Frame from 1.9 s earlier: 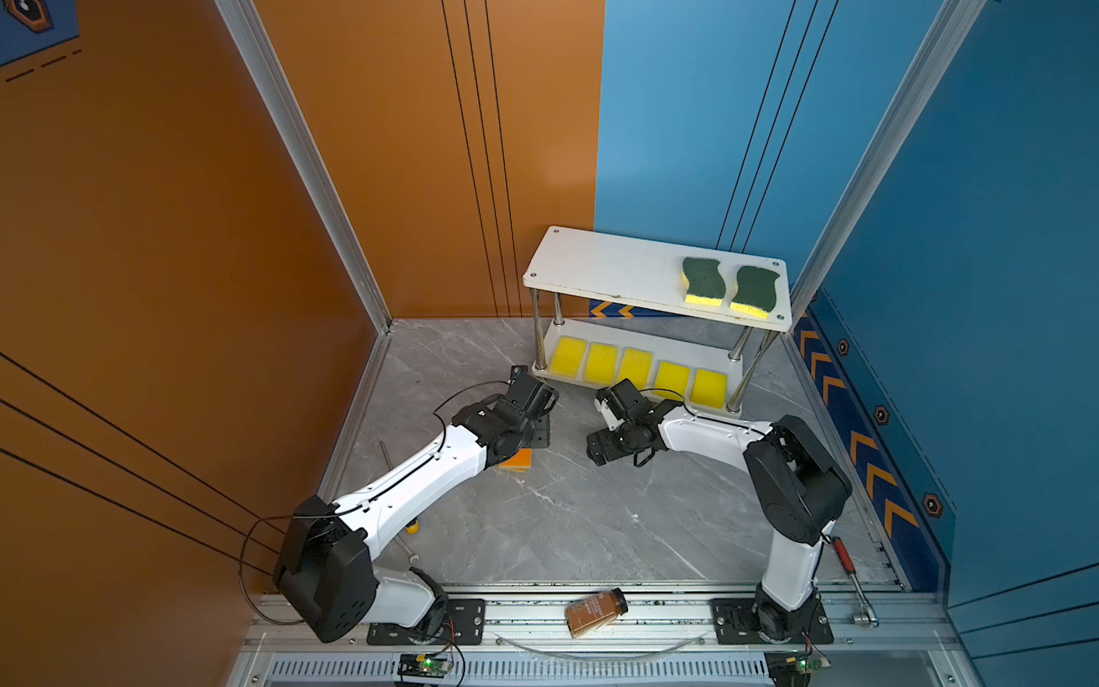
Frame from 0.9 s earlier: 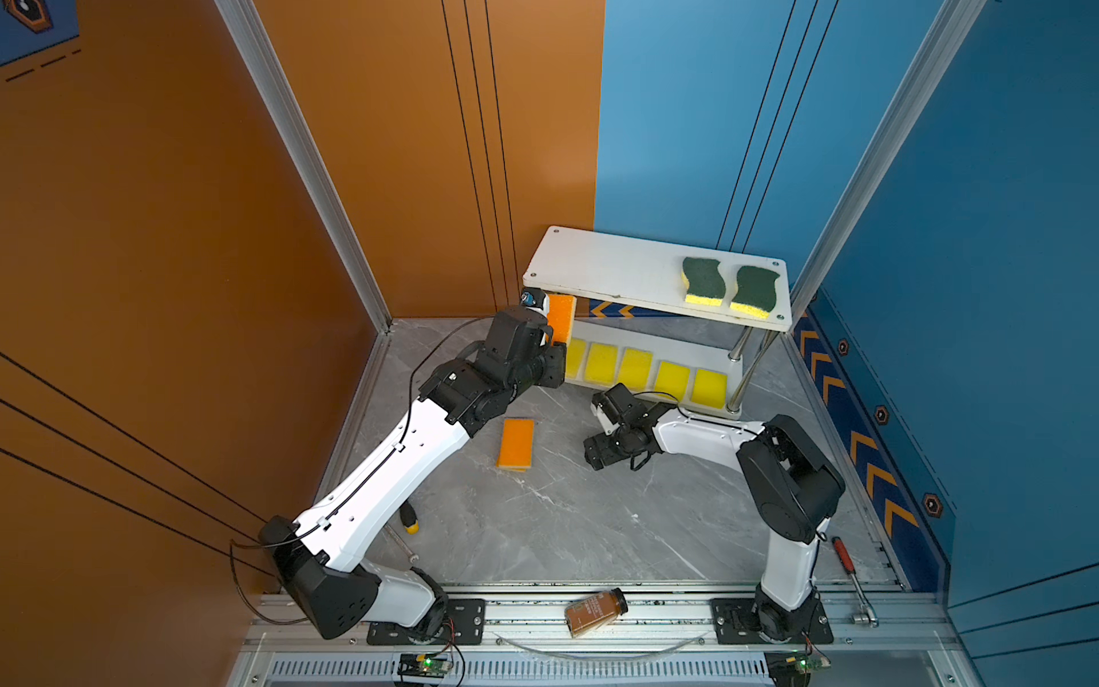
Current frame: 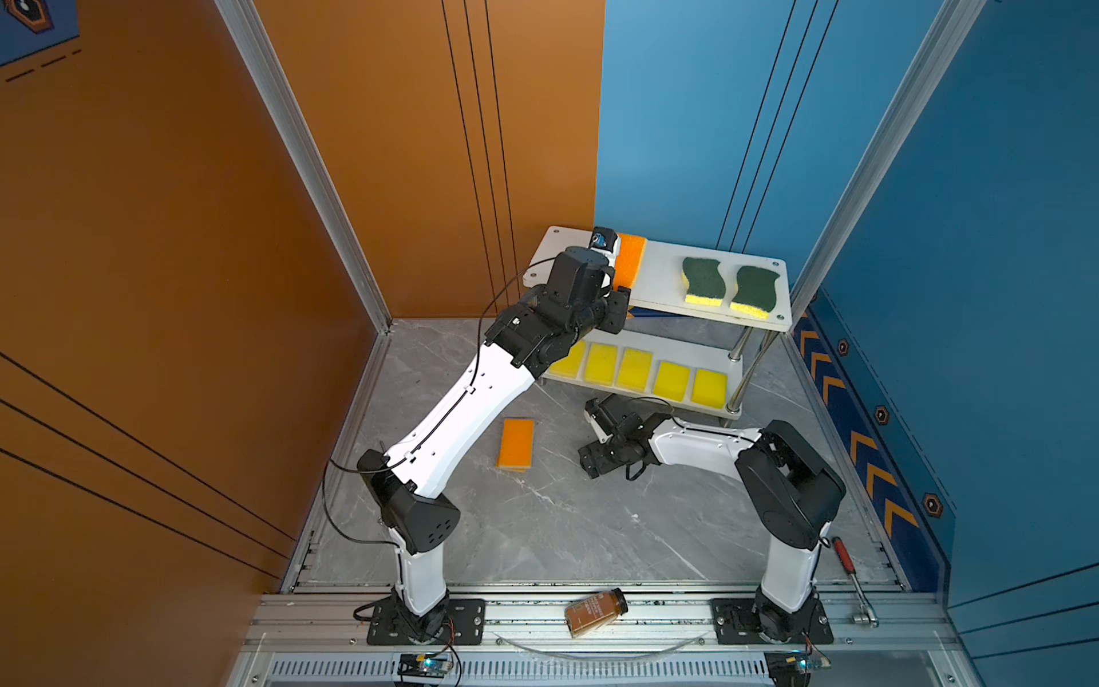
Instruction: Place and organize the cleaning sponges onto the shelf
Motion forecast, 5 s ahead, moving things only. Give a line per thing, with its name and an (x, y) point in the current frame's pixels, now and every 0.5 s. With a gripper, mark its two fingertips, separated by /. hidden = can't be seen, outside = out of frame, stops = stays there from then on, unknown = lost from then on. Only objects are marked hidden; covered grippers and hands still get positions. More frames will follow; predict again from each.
orange sponge: (627, 263) (666, 261) (661, 264) (665, 258) (666, 261) (668, 261) (668, 261) (668, 261) (668, 265) stops
robot's left gripper: (601, 287)/(629, 295) (637, 284)/(665, 293) (635, 286)/(662, 294) (637, 281)/(664, 288) stops

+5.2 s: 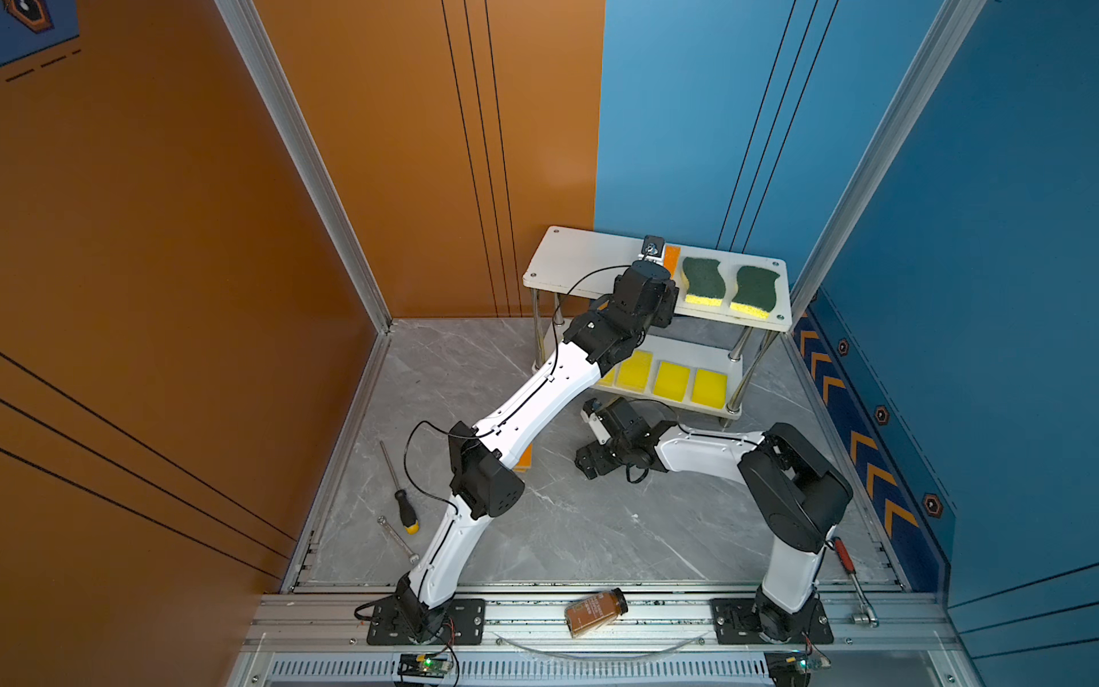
robot's left gripper: (638, 281)/(670, 288) (637, 280)/(672, 288) (633, 280)/(677, 289) (628, 285)/(676, 297) (594, 296)/(646, 311) (509, 369)/(558, 377) (486, 425)/(532, 426) (489, 443)/(532, 443) (488, 442)/(530, 441) (495, 447)/(537, 448) (496, 461)/(538, 463)

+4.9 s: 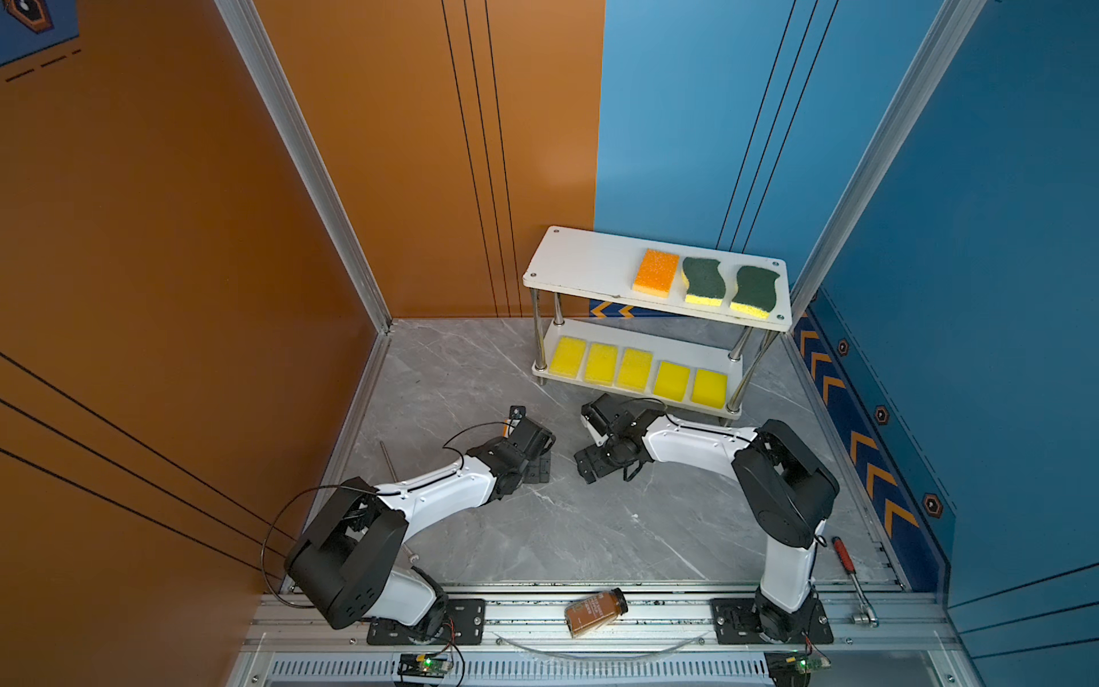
orange sponge: (517, 441) (518, 440) (519, 440) (520, 438) (519, 434) (512, 412) (507, 382) (508, 345) (521, 311) (542, 277) (575, 254)
robot's left gripper: (499, 458)/(540, 460) (496, 462)/(538, 463) (502, 459)/(536, 459) (505, 459)/(534, 458) (503, 460)/(531, 459) (499, 441)/(529, 440) (483, 409)/(515, 409) (484, 368)/(518, 370) (498, 335)/(532, 338) (523, 299)/(556, 304) (561, 269)/(592, 276)

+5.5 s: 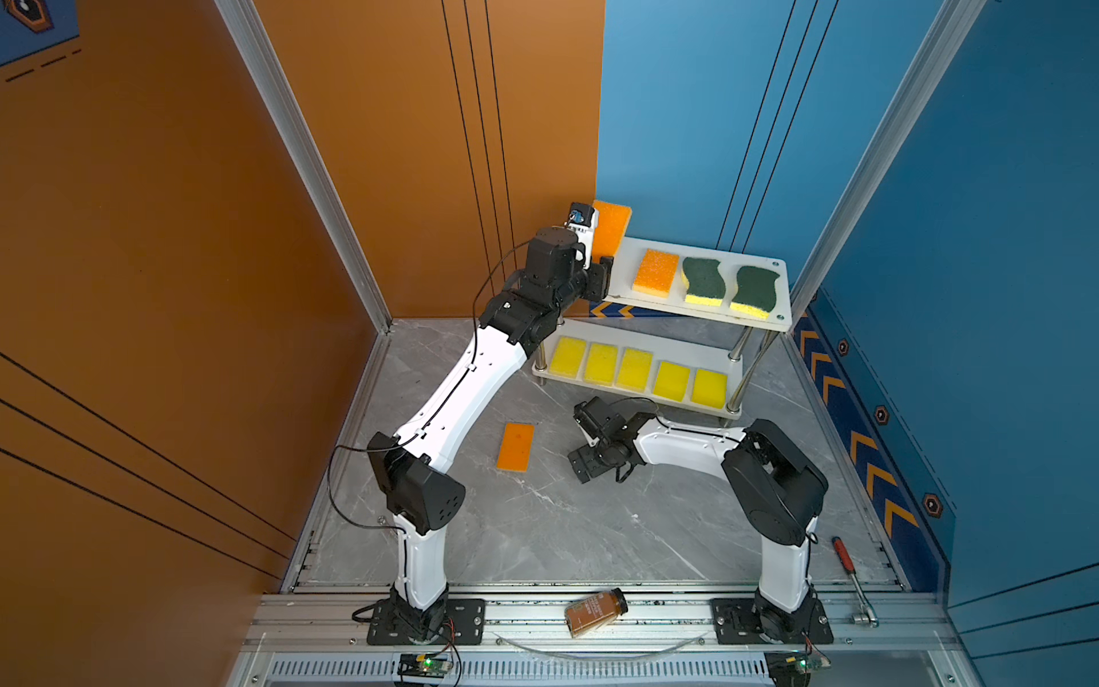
orange sponge: (608, 232) (615, 249) (622, 246) (624, 250) (624, 252) (621, 256) stops
robot's left gripper: (583, 253)/(613, 260) (591, 266)/(620, 273) (598, 266)/(626, 272) (599, 271)/(627, 277) (598, 271)/(628, 277) stops

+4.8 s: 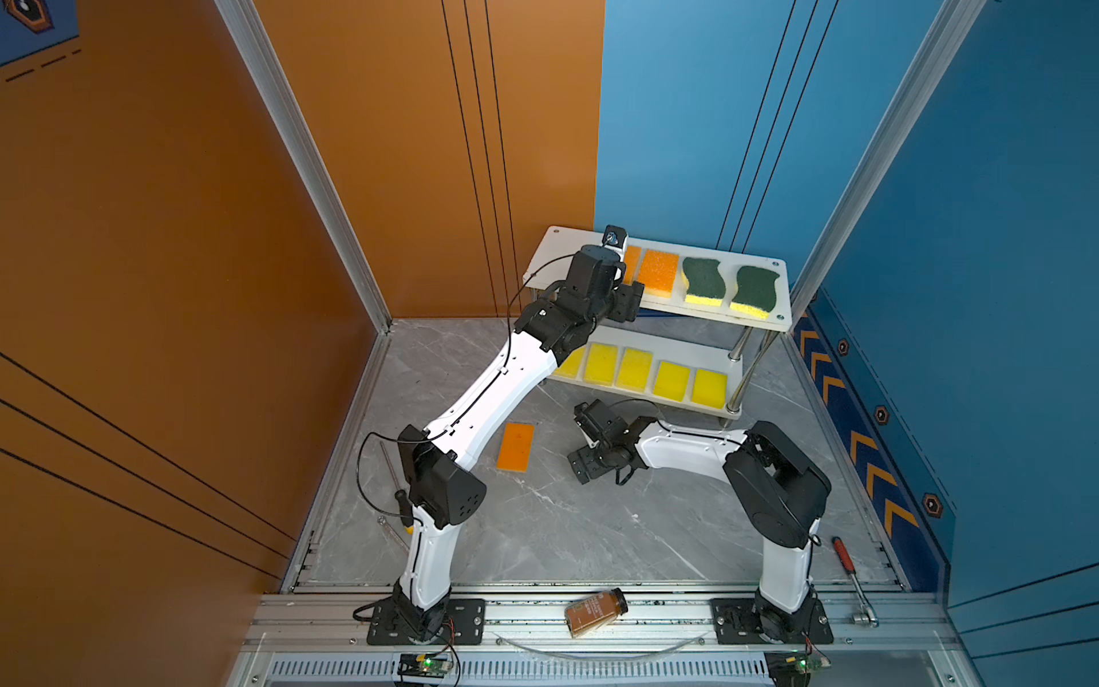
robot's left gripper: (596, 274)/(636, 286) (580, 282)/(622, 296) (517, 345)/(565, 355) (490, 433)/(534, 435) (491, 446)/(533, 446) (493, 455)/(534, 455) (495, 450)/(535, 450) (499, 452)/(539, 452) (500, 455)/(538, 454) (499, 458)/(535, 459) (502, 459)/(528, 459)
robot's right gripper: (576, 470)/(611, 451) (576, 470)/(610, 451) (575, 470)/(610, 451) (584, 475)/(619, 456) (590, 442)/(627, 428) (616, 442)/(652, 436) (617, 446)/(652, 443) stops

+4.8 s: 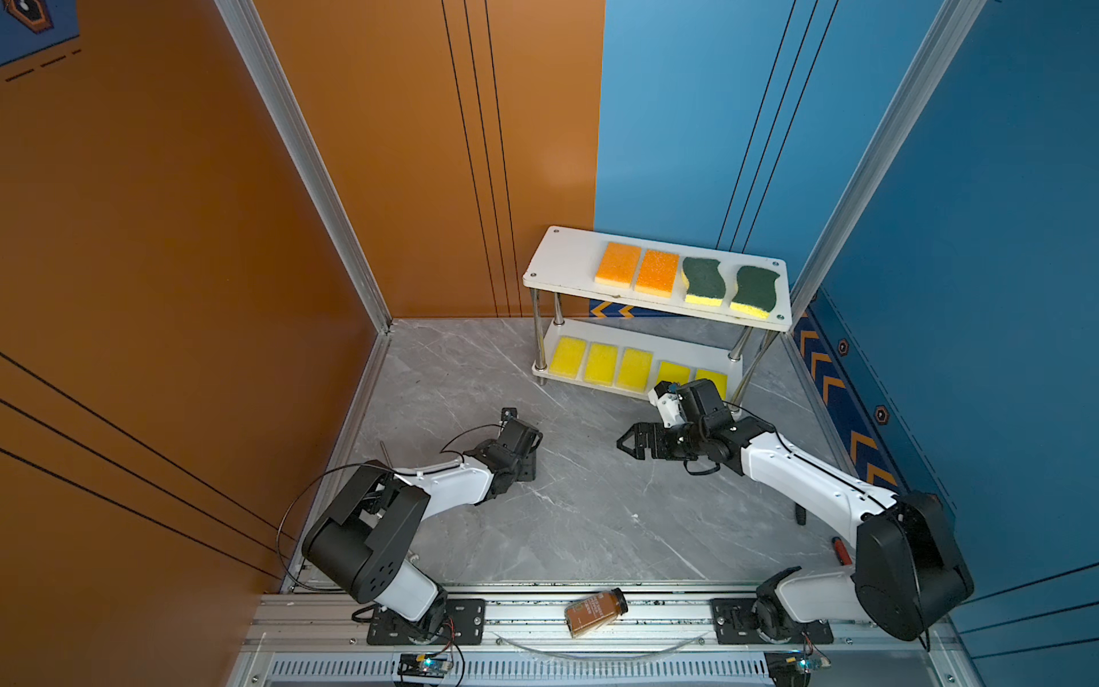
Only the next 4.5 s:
orange sponge: hidden hidden (519, 426) (522, 374) (536, 328) (553, 283) (570, 239) (582, 240) stops
robot's left gripper: (502, 459)/(529, 459) (503, 459)/(528, 460) (502, 443)/(528, 444) (501, 393)/(530, 395) (512, 345)/(542, 349) (528, 288)/(560, 293) (546, 257)/(577, 263) (562, 254)/(591, 259) stops

